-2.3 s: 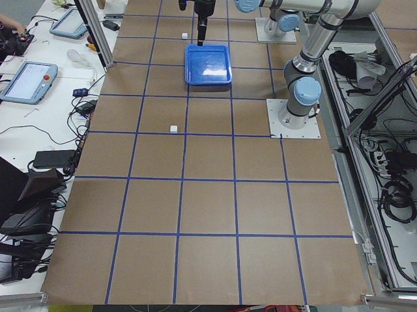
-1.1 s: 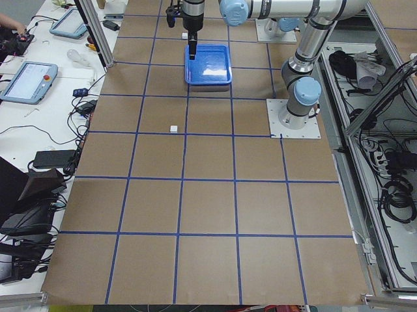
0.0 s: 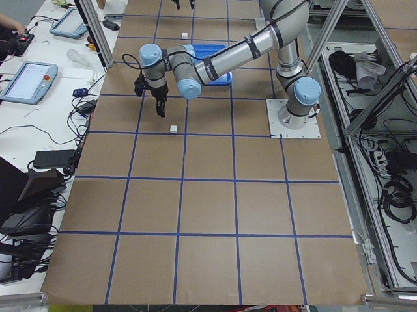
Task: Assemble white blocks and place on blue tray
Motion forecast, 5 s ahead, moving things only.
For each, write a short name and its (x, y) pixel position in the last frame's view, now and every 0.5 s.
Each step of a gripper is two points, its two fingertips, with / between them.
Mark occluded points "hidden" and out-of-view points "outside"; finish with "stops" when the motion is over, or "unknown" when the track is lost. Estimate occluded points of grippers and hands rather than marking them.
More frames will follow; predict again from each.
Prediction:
small white block: (173, 129) (173, 129) (173, 129) (173, 129) (173, 129) (175, 116) (181, 98) (191, 81) (203, 69) (208, 66) (211, 66)
robot's left gripper: (163, 114)/(165, 100) (170, 127)/(172, 113) (174, 134)/(177, 120) (177, 135)/(179, 124) (177, 133)/(178, 127) (177, 128)/(177, 122) (182, 99)/(183, 94) (197, 80)/(198, 76) (204, 73)/(203, 68) (211, 68)/(210, 64) (211, 70)/(211, 65)
robot's right gripper: (193, 13)/(180, 12) (193, 9)/(179, 10) (196, 18)/(183, 18) (197, 29)/(184, 27) (196, 33)/(183, 31) (193, 34)/(180, 33) (192, 37)/(179, 36) stops

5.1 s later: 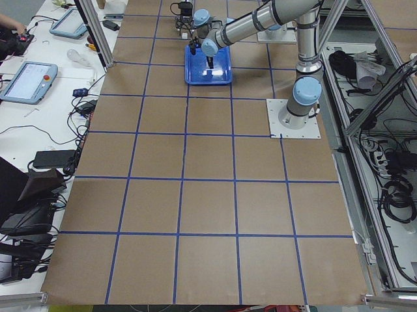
small white block: (184, 36) (185, 34) (188, 33) (195, 34) (202, 34) (207, 34) hidden hidden hidden hidden hidden
robot's left gripper: (211, 70)/(210, 65) (209, 73)/(208, 63) (204, 68)/(202, 56) (205, 70)/(204, 66) (208, 67)/(208, 67) stops
robot's right gripper: (191, 38)/(180, 37) (189, 38)/(182, 38) (187, 37)/(182, 37) (194, 35)/(189, 34) (207, 41)/(201, 41) (212, 49)/(206, 49) (206, 60)/(201, 61) (205, 63)/(199, 63) (207, 64)/(202, 63) (208, 63)/(203, 63) (212, 62)/(207, 62)

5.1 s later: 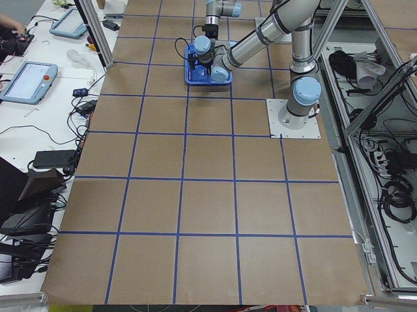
robot's left gripper: (209, 70)/(209, 70) (209, 70)/(209, 70) (209, 70)/(209, 70) (209, 70)/(209, 70) (209, 70)/(209, 70) (209, 70)/(209, 70) (209, 70)/(209, 70) (209, 70)/(209, 70) (210, 69)/(210, 69) (207, 67)/(207, 67) (194, 60)/(194, 60)
robot's right gripper: (212, 62)/(207, 62) (214, 63)/(208, 62) (214, 63)/(208, 63) (213, 64)/(208, 64) (213, 64)/(207, 64) (215, 65)/(206, 65) (215, 61)/(201, 60) (205, 53)/(192, 51) (195, 41)/(181, 38) (186, 22)/(174, 18) (185, 3)/outside

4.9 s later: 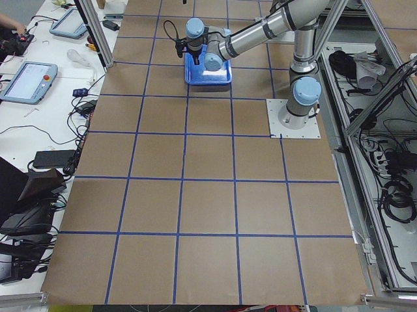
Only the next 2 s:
robot's left gripper: (195, 61)/(195, 61) (195, 57)/(195, 57) (199, 55)/(200, 51) (201, 48)/(202, 34) (193, 45)/(194, 31)
robot's right gripper: (185, 6)/(173, 1) outside outside outside outside

